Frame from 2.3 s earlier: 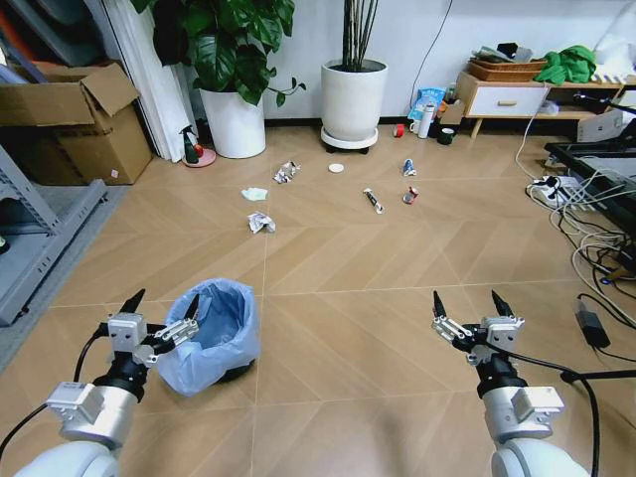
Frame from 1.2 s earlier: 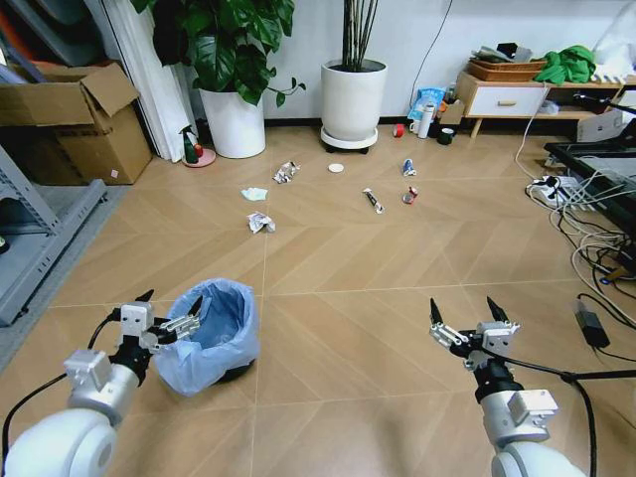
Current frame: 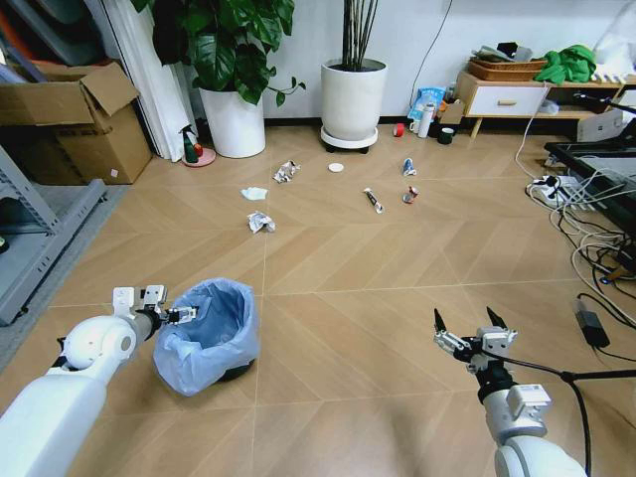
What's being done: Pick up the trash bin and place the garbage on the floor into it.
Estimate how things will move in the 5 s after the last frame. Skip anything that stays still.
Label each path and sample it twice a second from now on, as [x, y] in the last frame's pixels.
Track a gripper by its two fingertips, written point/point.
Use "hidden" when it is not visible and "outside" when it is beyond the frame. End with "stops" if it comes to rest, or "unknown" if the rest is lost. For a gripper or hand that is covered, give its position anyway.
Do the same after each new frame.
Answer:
trash bin with blue liner: [208, 337] [208, 337] [209, 337] [211, 324] [215, 321] [219, 321] [220, 330] [222, 331] stops
crumpled white paper ball: [261, 223] [261, 223] [261, 223] [261, 223] [261, 223] [261, 224] [262, 230] [275, 245] [301, 269] [324, 303] [342, 343]
light blue tissue: [254, 194] [254, 194] [254, 194] [254, 194] [254, 194] [254, 195] [255, 200] [266, 211] [287, 228] [304, 252] [317, 279]
torn white and brown paper scrap: [287, 172] [287, 172] [287, 172] [287, 172] [287, 172] [287, 173] [287, 177] [300, 187] [320, 201] [339, 220] [354, 242]
robot's left gripper: [163, 310]/[196, 309] [167, 314]/[191, 313] [181, 314]/[186, 314] [181, 304]/[181, 304] [173, 278]/[173, 277] [179, 303]/[180, 303] [180, 311]/[180, 311] [180, 314]/[180, 314] [183, 314]/[183, 314] stops
robot's right gripper: [483, 309]/[438, 311] [475, 312]/[431, 315] [475, 313]/[432, 315] [486, 310]/[441, 310] [505, 302]/[458, 299] [512, 299]/[464, 295] [512, 301]/[463, 297] [508, 302]/[459, 299] [504, 303]/[456, 300] stops

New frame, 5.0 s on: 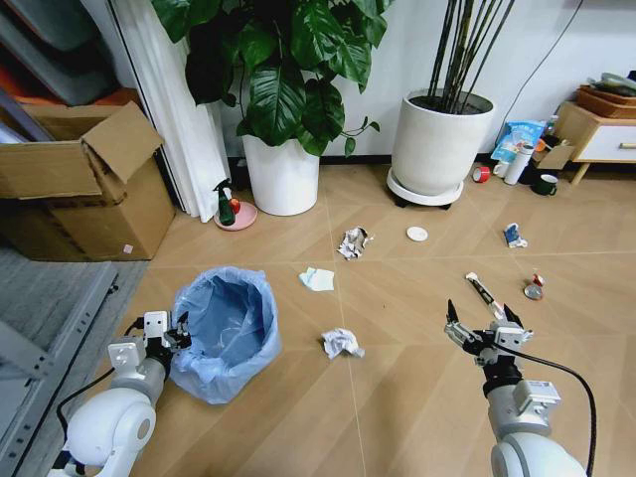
trash bin with blue liner: [226, 334] [228, 334] [230, 335] [226, 333] [223, 334] [223, 336] [223, 336] [224, 336] [224, 341] [225, 347] [227, 350]
crumpled white paper ball: [342, 343] [344, 364] [347, 385] [348, 394] [348, 394] [346, 390] [344, 385] [341, 380] [341, 323] [341, 253] [281, 264]
light blue tissue: [317, 279] [318, 293] [319, 307] [319, 313] [319, 313] [319, 313] [319, 313] [319, 313] [319, 313] [319, 313] hidden
torn white and brown paper scrap: [354, 242] [356, 254] [358, 265] stops
robot's left gripper: [186, 315]/[186, 315] [186, 316]/[186, 316] [190, 314]/[191, 314] [186, 314]/[186, 314] [179, 315]/[179, 315] [178, 315]/[178, 315] [178, 315]/[178, 315] [181, 315]/[181, 315] [187, 315]/[187, 315] [193, 321]/[193, 321] [197, 325]/[198, 325]
robot's right gripper: [500, 306]/[452, 303] [497, 307]/[450, 304] [466, 311]/[425, 317] [392, 353]/[368, 378] [361, 373]/[340, 396] [347, 375]/[325, 396] [339, 379]/[326, 389] [334, 379]/[334, 379] [350, 342]/[350, 342] [352, 254]/[352, 254] [240, 239]/[240, 239]

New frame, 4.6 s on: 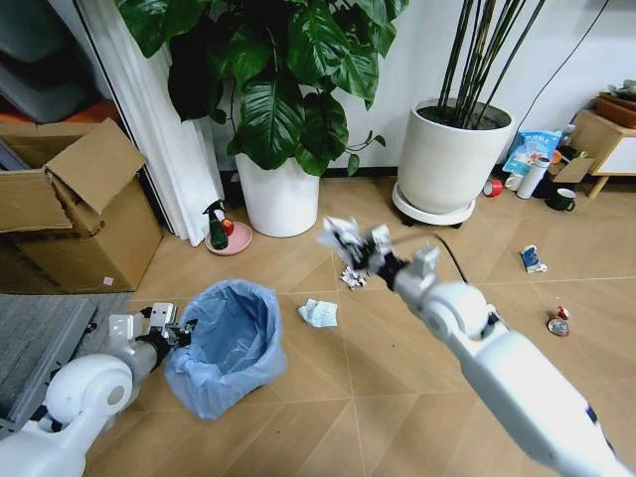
trash bin with blue liner: [226, 348] [227, 351] [229, 353] [230, 352] [232, 353] [230, 354] [232, 355] stops
crumpled white paper ball: [341, 238] [266, 270] [226, 307] [238, 352] [241, 356] [240, 358] [241, 358] stops
light blue tissue: [319, 313] hidden hidden [319, 313] [319, 313] [319, 314] [319, 331] [320, 352] [325, 368] [333, 383] [340, 396]
torn white and brown paper scrap: [359, 269] [359, 269] [359, 269] [359, 269] [359, 269] [359, 270] [361, 284] [363, 301] [368, 313] [375, 325] [384, 335]
robot's left gripper: [195, 322]/[195, 322] [199, 326]/[199, 326] [201, 325]/[201, 325] [201, 325]/[201, 325] [201, 327]/[201, 327] [201, 326]/[201, 326] [201, 327]/[202, 327] stops
robot's right gripper: [336, 233]/[335, 233] [224, 255]/[224, 255] [222, 288]/[211, 296] [235, 281]/[207, 303] [287, 253]/[254, 267] [367, 272]/[336, 281] [397, 286]/[364, 292] [389, 291]/[356, 297] [386, 292]/[354, 298] [382, 293]/[350, 300] [383, 298]/[351, 306]

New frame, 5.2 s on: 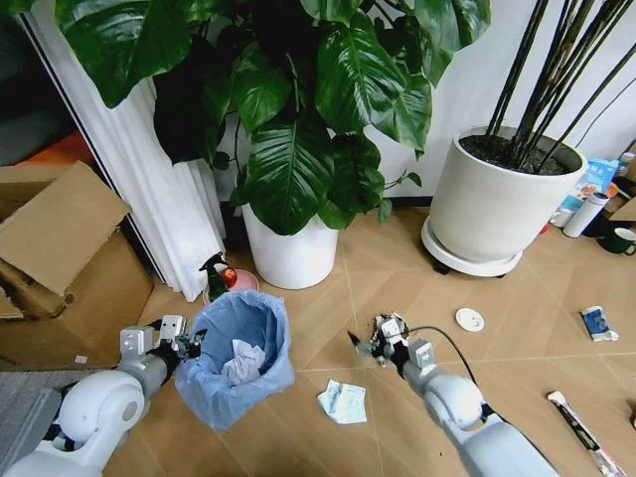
trash bin with blue liner: [235, 359] [237, 358] [237, 356] [237, 354] [237, 352] [238, 352] [238, 353] [243, 350] [251, 345] stops
crumpled white paper ball: [243, 363] [244, 361] [245, 359] [246, 357] [246, 356] [246, 356] [246, 357] [253, 355] [261, 352] stops
light blue tissue: [343, 401] [341, 400] [339, 398] [336, 396] [334, 394] [340, 362] [342, 289] [305, 259] [262, 297] [257, 311] [262, 349]
robot's left gripper: [204, 332]/[204, 332] [205, 330]/[206, 330] [205, 331]/[205, 331] [206, 328]/[206, 328] [205, 327]/[206, 327] [206, 327]/[206, 327] [208, 326]/[208, 326] [218, 320]/[218, 320] [225, 317]/[225, 317] [223, 317]/[224, 317] [219, 316]/[219, 316]
robot's right gripper: [377, 317]/[350, 332] [368, 362]/[352, 390] [347, 378]/[331, 405] [338, 388]/[325, 407] [335, 392]/[331, 397] [338, 367]/[338, 367] [348, 272]/[348, 272] [293, 265]/[293, 265] [265, 294]/[260, 298] [271, 293]/[249, 310] [293, 266]/[261, 284]

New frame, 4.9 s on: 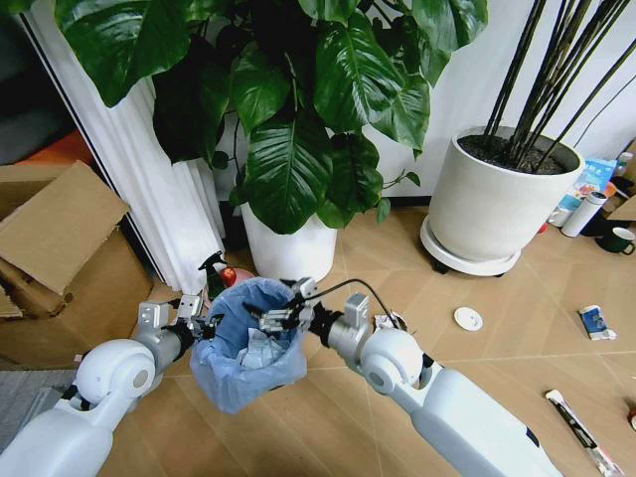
torn white and brown paper scrap: [386, 338] [386, 338] [387, 338] [390, 339] [393, 340] [393, 336] [385, 293] [335, 246] [267, 295] [260, 319] [267, 342]
robot's right gripper: [278, 281]/[247, 302] [373, 261]/[344, 271] [404, 330]/[378, 331] [411, 338]/[388, 337] [403, 336]/[395, 336] [401, 335]/[401, 335] [399, 282]/[399, 282] [349, 227]/[349, 227] [272, 283]/[271, 283] [276, 296]/[266, 304] [294, 279]/[266, 298]

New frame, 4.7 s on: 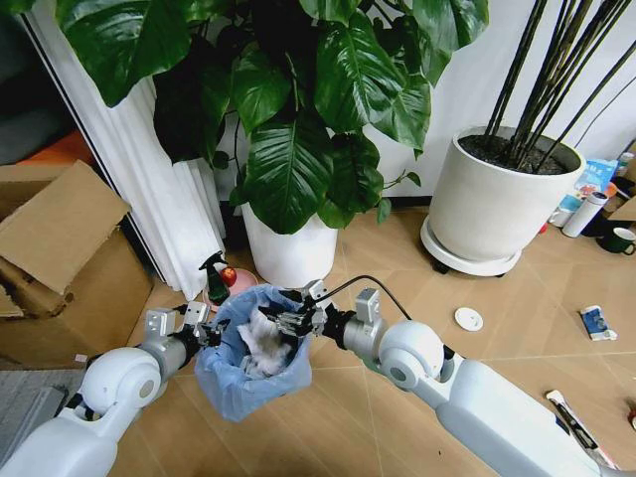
trash bin with blue liner: [253, 352] [253, 352] [252, 354] [252, 355] [253, 357] [255, 359] [257, 360] [258, 363] [258, 365] stops
crumpled white paper ball: [264, 359] [262, 359] [261, 360] [261, 362] [262, 364] [263, 366] [265, 368] [265, 371] [265, 373] stops
light blue tissue: [268, 358] [266, 359] [265, 360] [265, 362] [265, 364] [266, 366] [268, 368] [268, 371] [268, 374] stops
torn white and brown paper scrap: [265, 341] [268, 343] [271, 345] [272, 347] [273, 348] [274, 349] [276, 351] [277, 353] [277, 355] stops
robot's left gripper: [227, 322]/[228, 322] [226, 322]/[226, 322] [225, 323]/[226, 323] [224, 324]/[224, 324] [227, 327]/[227, 327] [229, 329]/[229, 329] [230, 330]/[230, 330] [229, 334]/[229, 334] stops
robot's right gripper: [280, 294]/[263, 309] [328, 263]/[298, 278] [375, 259]/[344, 268] [384, 264]/[353, 272] [390, 272]/[359, 281] [391, 273]/[359, 282] [389, 278]/[358, 286] [385, 280]/[354, 289] [393, 292]/[363, 300] [393, 333]/[365, 336] [403, 341]/[376, 343]

